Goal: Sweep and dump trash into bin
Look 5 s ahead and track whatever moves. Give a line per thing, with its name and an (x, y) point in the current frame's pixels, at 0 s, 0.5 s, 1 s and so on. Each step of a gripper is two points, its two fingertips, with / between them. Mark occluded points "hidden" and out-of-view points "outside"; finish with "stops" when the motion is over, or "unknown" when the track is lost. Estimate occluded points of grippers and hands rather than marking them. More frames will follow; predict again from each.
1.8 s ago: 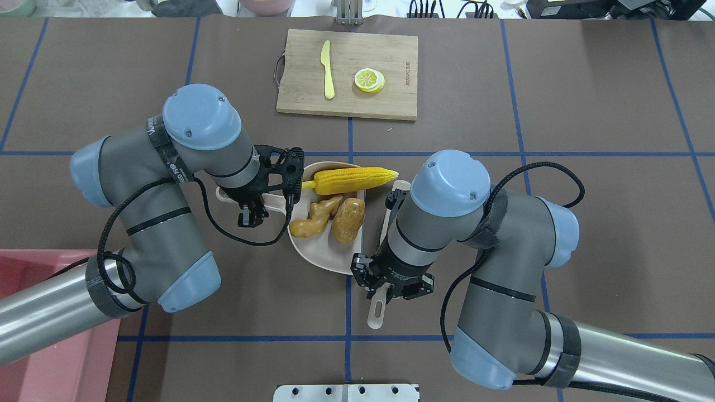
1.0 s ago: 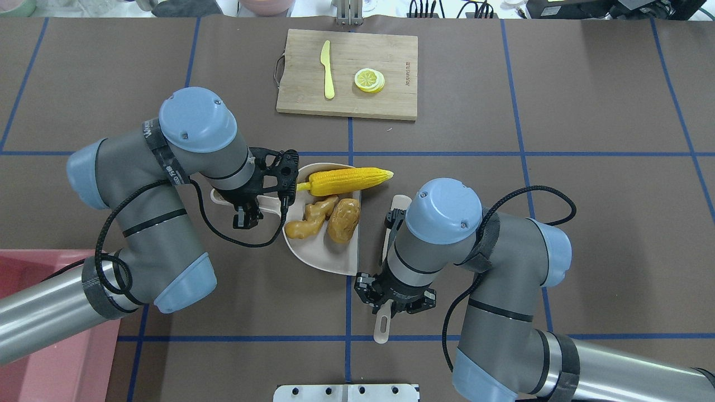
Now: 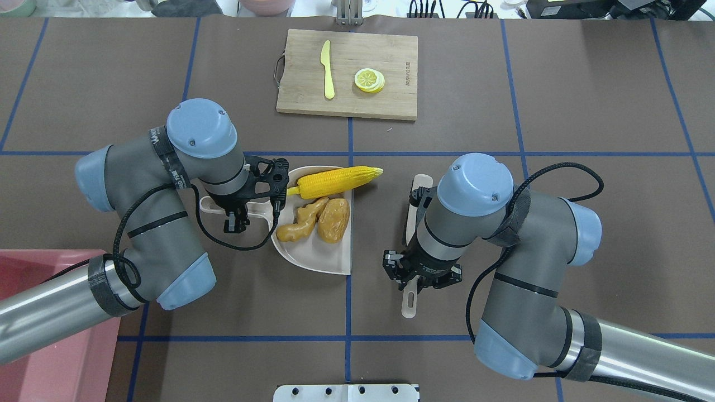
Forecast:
white dustpan: (303, 217) (302, 217) (301, 216) (301, 215) (301, 212) (301, 209) (300, 204) (300, 198) (282, 184) (262, 169) (242, 154)
white brush with black bristles: (414, 237) (416, 236) (434, 216) (479, 189) (524, 173) (538, 172) (541, 174) (542, 176) (553, 179) (566, 183) (579, 186)
yellow corn cob: (335, 181) (333, 181) (331, 180) (331, 179) (333, 176) (334, 173) (333, 168) (331, 163) (313, 146) (293, 129) (273, 111)
tan ginger root: (302, 222) (300, 222) (299, 222) (299, 221) (300, 217) (301, 213) (300, 209) (300, 203) (283, 190) (264, 177) (245, 164)
brown potato: (334, 221) (332, 220) (330, 219) (330, 218) (332, 215) (333, 212) (333, 208) (332, 202) (316, 187) (298, 171) (280, 155)
robot's left gripper: (250, 211)/(247, 225) (246, 213)/(244, 227) (243, 215)/(241, 228) (244, 214)/(242, 227) (248, 208)/(246, 221) (250, 201)/(248, 215) (251, 195)/(250, 209) (248, 195)/(247, 209) (254, 181)/(254, 195) (235, 150)/(236, 165) (191, 156)/(191, 171)
robot's right gripper: (399, 288)/(413, 290) (403, 286)/(416, 289) (417, 269)/(430, 272) (465, 239)/(478, 241) (521, 224)/(534, 225) (537, 224)/(550, 225) (537, 227)/(549, 227) (539, 228)/(551, 228) (564, 233)/(576, 232) (583, 234)/(596, 234) (588, 237)/(601, 236)

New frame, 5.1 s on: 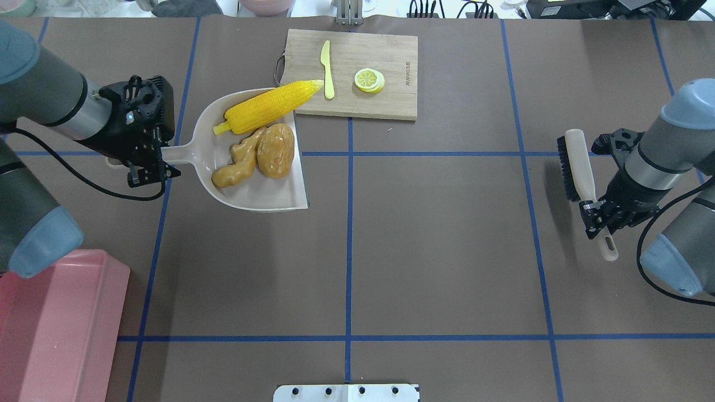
white dustpan: (237, 151) (183, 164) (129, 177) (73, 186) (35, 185) (15, 179) (3, 182) (2, 205) (2, 231) (2, 261) (2, 278)
white brush with black bristles: (582, 186) (580, 186) (578, 186) (574, 188) (571, 196) (571, 201) stops
yellow corn cob: (268, 107) (216, 119) (164, 130) (113, 138) (75, 136) (46, 129) (24, 132) (17, 154) (11, 177) (4, 204) (2, 215)
tan ginger root: (240, 161) (189, 175) (137, 189) (86, 200) (52, 201) (27, 196) (6, 197) (2, 208) hidden hidden hidden
brown potato: (276, 151) (226, 164) (176, 177) (127, 187) (93, 185) (66, 178) (42, 182) (27, 208) (15, 237) (3, 267) (1, 279)
robot's left gripper: (180, 159)/(180, 175) (126, 180)/(127, 197) (65, 192)/(67, 210) (0, 204)/(2, 223) outside outside outside outside outside outside outside
robot's right gripper: (587, 237)/(600, 237) (585, 238)/(597, 237) (584, 237)/(597, 237) (578, 235)/(591, 234) (568, 234)/(603, 233) (568, 229)/(611, 228) (613, 186)/(657, 185) outside outside outside outside

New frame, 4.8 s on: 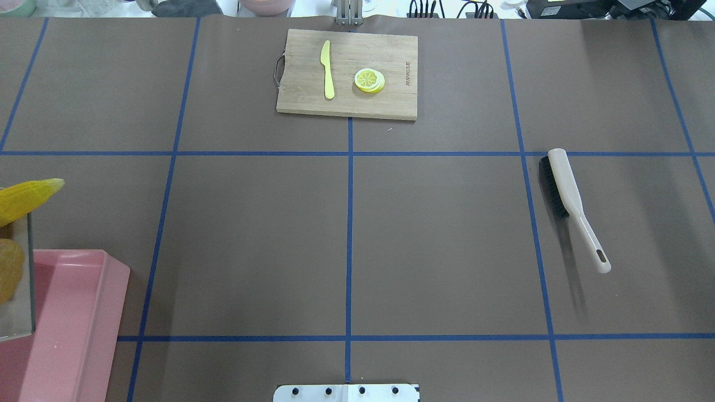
white dustpan: (2, 267) (2, 299) hidden hidden hidden hidden hidden hidden hidden hidden hidden
yellow corn cob: (2, 208) (2, 229) (2, 246) (2, 263) (2, 269) (1, 290) (1, 298) (7, 305) (34, 310) (48, 292) (58, 280)
brown potato: (1, 272) (0, 292) hidden hidden hidden hidden (2, 366) (31, 396) stops

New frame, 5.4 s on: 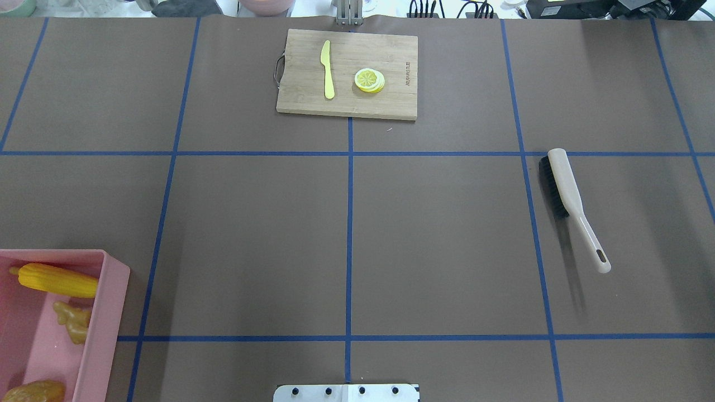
white dustpan: hidden hidden (2, 234) (4, 205) (42, 188) (104, 188) (153, 178) (176, 175) (194, 166) (204, 161) (207, 165)
robot's left gripper: outside outside outside outside outside (37, 207)/(39, 225) (90, 176)/(88, 193) (117, 165)/(113, 181) (142, 160)/(138, 174) (154, 159)/(151, 172) (159, 163)/(156, 176)

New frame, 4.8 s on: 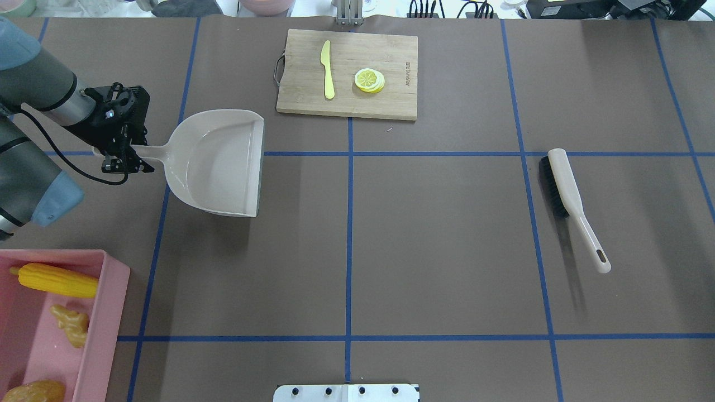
white dustpan: (204, 161) (212, 175) (218, 188) (214, 193) (213, 195) stops
robot's left gripper: (157, 160)/(154, 173) (163, 171)/(160, 184) (171, 182)/(167, 196) (166, 188)/(162, 201) (163, 190)/(159, 204) (160, 176)/(149, 212) (147, 160)/(142, 198) (113, 127)/(128, 162) (58, 107)/(92, 133) outside outside

